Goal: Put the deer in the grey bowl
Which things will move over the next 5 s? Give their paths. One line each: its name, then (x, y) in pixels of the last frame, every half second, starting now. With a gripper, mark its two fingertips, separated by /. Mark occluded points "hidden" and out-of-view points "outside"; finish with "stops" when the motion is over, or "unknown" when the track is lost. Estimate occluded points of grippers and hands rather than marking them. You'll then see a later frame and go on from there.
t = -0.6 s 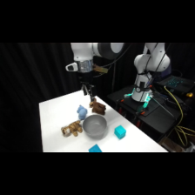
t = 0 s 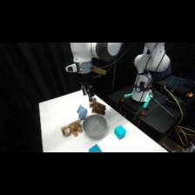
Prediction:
brown plush deer: (98, 107) (98, 107) (98, 107) (98, 107) (98, 107) (97, 107) (96, 102) (94, 94) (92, 88) (91, 91) (93, 102)
black robot gripper: (91, 101)/(85, 95) (93, 100)/(89, 95) (95, 100)/(93, 96) (97, 101)/(96, 97) (94, 105)/(99, 101) (93, 107)/(98, 103) (92, 102)/(95, 99) (90, 95)/(93, 93) (89, 89)/(90, 87) (91, 91)/(90, 88) (94, 102)/(92, 99)

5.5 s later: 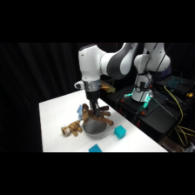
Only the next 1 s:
brown plush deer: (96, 115) (95, 123) (95, 124)
black robot gripper: (98, 116)/(95, 112) (97, 119)/(93, 115) (94, 115)/(90, 111)

